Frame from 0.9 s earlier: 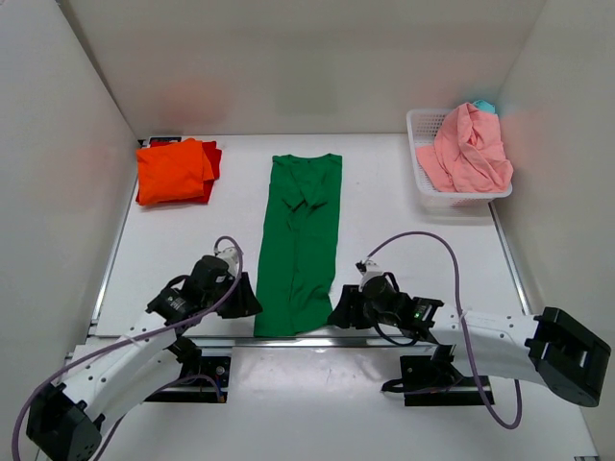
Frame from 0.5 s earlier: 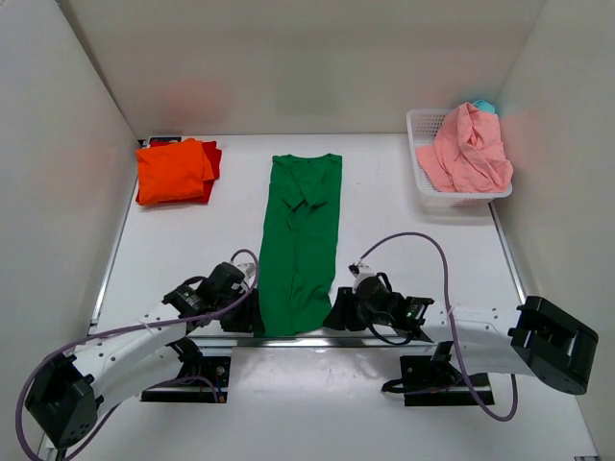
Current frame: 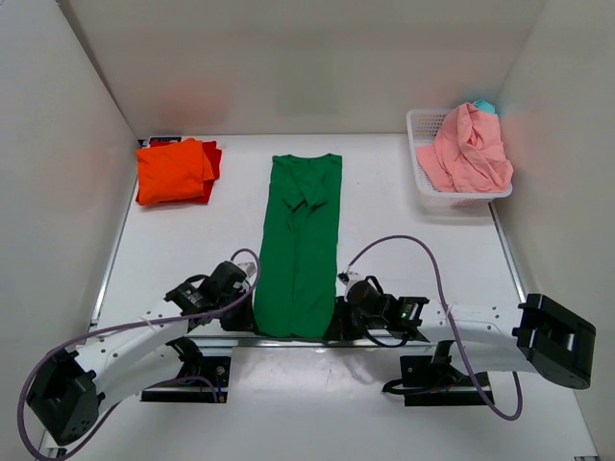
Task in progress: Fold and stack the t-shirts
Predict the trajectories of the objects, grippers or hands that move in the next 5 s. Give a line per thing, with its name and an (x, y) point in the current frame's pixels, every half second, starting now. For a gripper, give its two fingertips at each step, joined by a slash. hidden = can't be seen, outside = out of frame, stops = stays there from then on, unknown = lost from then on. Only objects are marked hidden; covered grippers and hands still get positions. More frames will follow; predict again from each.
green t-shirt: (300, 248) (301, 227) (302, 220) (302, 219) (302, 220) (304, 234) (307, 251) (307, 237) (307, 224) (306, 213) (300, 213)
robot's left gripper: (257, 329)/(257, 329) (258, 266)/(258, 266) (259, 230)/(263, 229) (252, 250)/(263, 247) (250, 272)/(262, 268) (265, 281)/(265, 281) (264, 302)/(264, 302) (268, 211)/(268, 211) (260, 182)/(268, 175) (275, 207)/(292, 201) (290, 208)/(290, 208)
robot's right gripper: (324, 336)/(326, 336) (332, 274)/(334, 275) (334, 235)/(339, 236) (336, 255)/(347, 258) (327, 277)/(340, 281) (334, 289)/(336, 290) (343, 310)/(345, 310) (345, 219)/(347, 220) (347, 187)/(359, 192) (347, 217)/(362, 222) (365, 210)/(379, 216)

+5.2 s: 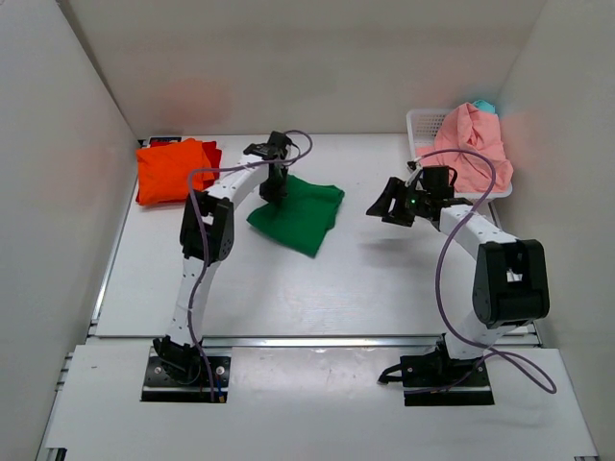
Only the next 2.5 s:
green t-shirt: (298, 212) (253, 174) (220, 156) (202, 160) (184, 164) (178, 164)
robot's left gripper: (275, 204)/(275, 204) (227, 146)/(227, 146) (195, 142)/(195, 142) (171, 140)/(171, 140) (144, 144)/(151, 141) (134, 133)/(160, 121)
robot's right gripper: (367, 212)/(381, 218) (361, 214)/(375, 219) (360, 222)/(374, 226) (352, 229)/(368, 233) (347, 232)/(362, 235) (350, 244)/(368, 246)

